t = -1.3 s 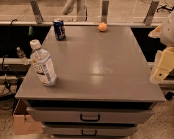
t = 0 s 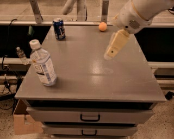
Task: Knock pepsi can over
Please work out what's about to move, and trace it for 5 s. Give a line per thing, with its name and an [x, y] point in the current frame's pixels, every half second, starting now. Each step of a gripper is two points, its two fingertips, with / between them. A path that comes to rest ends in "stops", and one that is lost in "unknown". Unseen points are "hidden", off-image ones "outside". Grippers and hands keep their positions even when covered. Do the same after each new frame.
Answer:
robot gripper: [107, 57]/[109, 23] [90, 48]/[94, 20] [73, 39]/[79, 17] [57, 35]/[62, 19] [43, 30]/[51, 20] [39, 27]/[49, 18] [41, 28]/[51, 20] [43, 32]/[53, 23] [46, 33]/[55, 24] [51, 31]/[55, 25] [53, 29]/[56, 25]

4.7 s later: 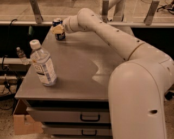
blue pepsi can: [59, 29] [60, 28] [64, 28] [69, 28] [74, 29] [79, 39] [81, 45] [77, 48] [73, 49] [69, 50] [66, 51]
robot gripper: [52, 31]/[55, 26] [53, 29]/[56, 24] [57, 28]/[60, 24] [63, 29]/[66, 24] [69, 30]/[71, 25] [74, 41]/[76, 35] [77, 49]/[79, 42] [72, 52]/[75, 44] [69, 53]/[71, 45] [67, 55]/[70, 45] [74, 56]/[76, 45]

